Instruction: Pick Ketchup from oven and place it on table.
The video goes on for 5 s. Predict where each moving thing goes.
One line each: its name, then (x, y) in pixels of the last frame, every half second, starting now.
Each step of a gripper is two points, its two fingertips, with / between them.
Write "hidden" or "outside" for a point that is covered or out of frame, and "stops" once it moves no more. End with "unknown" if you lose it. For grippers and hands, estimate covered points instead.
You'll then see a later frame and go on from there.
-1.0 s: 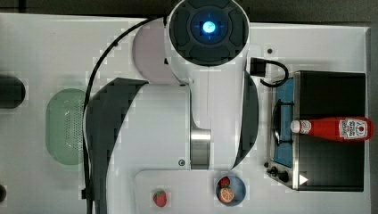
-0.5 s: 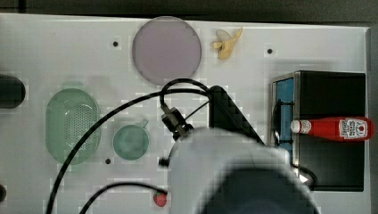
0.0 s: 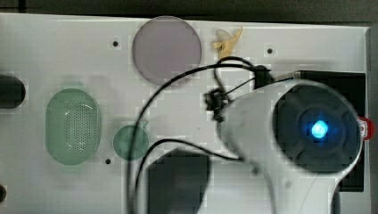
red ketchup bottle: (335, 128) hidden (335, 128) (335, 128) (336, 128) (336, 125) (334, 119) hidden hidden hidden hidden
robot gripper: (260, 136)/(289, 106) (334, 148)/(343, 115) (355, 151)/(357, 118) (351, 147)/(353, 115) (345, 142)/(346, 114) (349, 134)/(345, 112) (331, 115)/(321, 94) (255, 86)/(240, 76) (219, 103)/(202, 101) (219, 110)/(204, 107) (222, 110)/(202, 107)

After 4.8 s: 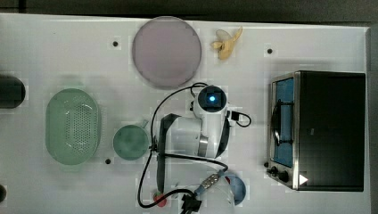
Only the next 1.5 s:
robot gripper: (215, 110)/(198, 108) (232, 109)/(206, 104) (243, 101)/(206, 96) (241, 85)/(197, 82)

